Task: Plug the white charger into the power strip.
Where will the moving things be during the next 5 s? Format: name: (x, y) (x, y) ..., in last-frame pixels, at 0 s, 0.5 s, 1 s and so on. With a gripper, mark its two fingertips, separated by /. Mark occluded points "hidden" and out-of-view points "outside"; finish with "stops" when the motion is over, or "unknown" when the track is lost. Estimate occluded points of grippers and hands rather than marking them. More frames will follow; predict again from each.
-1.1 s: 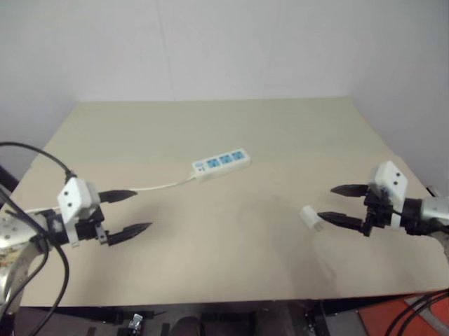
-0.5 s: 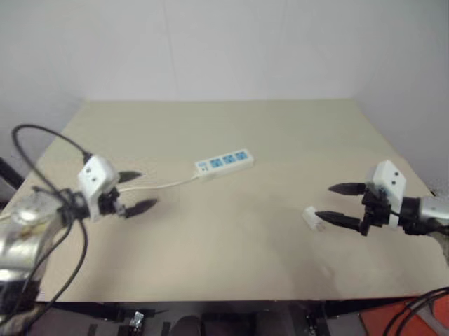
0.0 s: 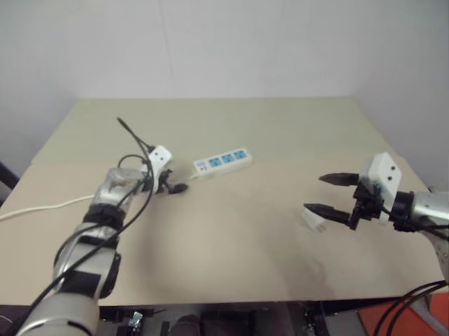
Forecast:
white power strip with blue sockets: (223, 163) (221, 162) (230, 189) (236, 208) (236, 209) (240, 206) (241, 220) (243, 234) (247, 231) (246, 232) (243, 234)
white charger: (314, 218) (313, 218) (314, 220) (316, 220) (316, 220) (319, 222) (318, 222) (317, 221) (319, 221) (319, 220) (312, 207)
left gripper: (160, 174)/(189, 187) (180, 178)/(191, 183) (192, 207)/(195, 211) (195, 208)/(202, 227) (207, 199)/(216, 227) (219, 200)/(227, 223) (220, 211)/(224, 235) (221, 220)/(222, 248) (225, 219)/(227, 246) (223, 219)/(225, 247) (221, 221)/(223, 249)
right gripper: (319, 178)/(303, 205) (317, 180)/(301, 206) (313, 181)/(298, 207) (310, 182)/(295, 209) (307, 181)/(292, 207) (303, 179)/(289, 205) (308, 181)/(297, 209) (311, 183)/(305, 203) (311, 192)/(304, 199) (318, 210)/(305, 220) (311, 202)/(300, 209)

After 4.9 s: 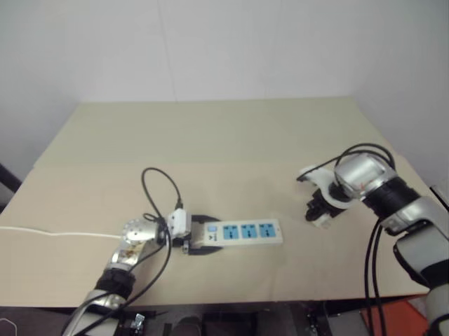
white power strip with blue sockets: (243, 233) (243, 240) (242, 240) (242, 240) (242, 240) (242, 240) (245, 242) (246, 242) (242, 242) stops
white charger: (320, 216) (281, 172) (242, 207) (229, 219) (226, 226) (226, 226) (232, 230) (233, 231) (229, 231) stops
left gripper: (221, 220)/(223, 248) (222, 225)/(222, 253) (220, 226)/(221, 253) (220, 226)/(221, 253) (220, 226)/(221, 253) (221, 226)/(222, 253) (223, 228)/(224, 255) (224, 229)/(224, 257) (218, 229)/(220, 258) (208, 224)/(209, 255) (185, 202)/(188, 236)
right gripper: (321, 211)/(307, 218) (274, 166)/(269, 174) (236, 201)/(231, 212) (224, 213)/(219, 223) (222, 220)/(217, 231) (221, 220)/(216, 231) (227, 222)/(222, 234) (228, 223)/(223, 237) (232, 220)/(230, 242) (246, 212)/(244, 240) (290, 190)/(285, 219)

